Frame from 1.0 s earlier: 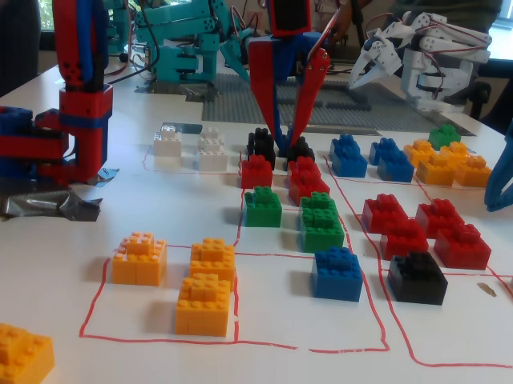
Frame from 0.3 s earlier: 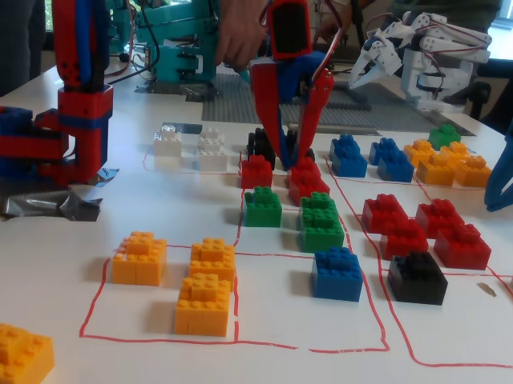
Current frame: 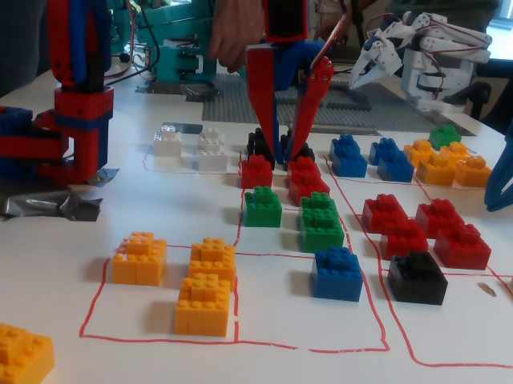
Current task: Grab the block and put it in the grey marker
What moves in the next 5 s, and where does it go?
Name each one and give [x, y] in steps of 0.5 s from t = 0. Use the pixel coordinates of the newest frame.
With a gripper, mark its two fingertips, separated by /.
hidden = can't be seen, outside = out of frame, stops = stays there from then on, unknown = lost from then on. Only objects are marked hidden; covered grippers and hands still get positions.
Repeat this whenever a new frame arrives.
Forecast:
blue block: [337, 274] [337, 274] [337, 274] [337, 274] [337, 274] [337, 274] [337, 274] [333, 274] [330, 230] [317, 138] [292, 84]
red and blue gripper: [281, 162]/[286, 162] [263, 170]/[270, 168] [272, 195]/[316, 197] [283, 230]/[351, 231] [292, 248]/[368, 249] [300, 254]/[374, 257] [301, 268]/[371, 274] [304, 274]/[360, 278] [301, 232]/[356, 232] [291, 144]/[343, 132] [273, 86]/[308, 76]

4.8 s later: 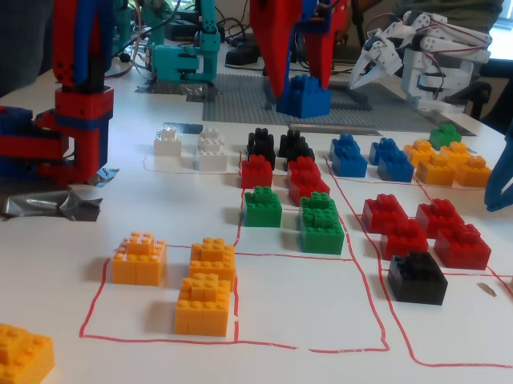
blue block: [304, 97] [275, 65] [220, 62] [205, 77] [191, 92] [177, 107] [176, 113] [175, 118] stops
red and blue gripper: [280, 99]/[325, 88] [262, 67]/[282, 59] [208, 64]/[226, 58] [193, 79]/[214, 73] [178, 93]/[203, 88] [163, 108]/[191, 103] [161, 113]/[190, 109] [162, 111]/[195, 108] [167, 96]/[199, 94] [181, 65]/[185, 64] [218, 62]/[223, 62]

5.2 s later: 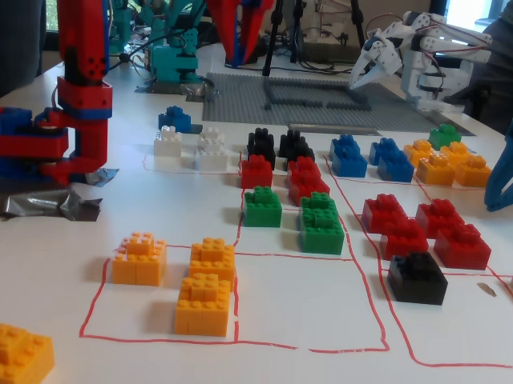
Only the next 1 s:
red and blue gripper: [234, 66]/[239, 65] [276, 92]/[282, 90] [285, 138]/[290, 138]

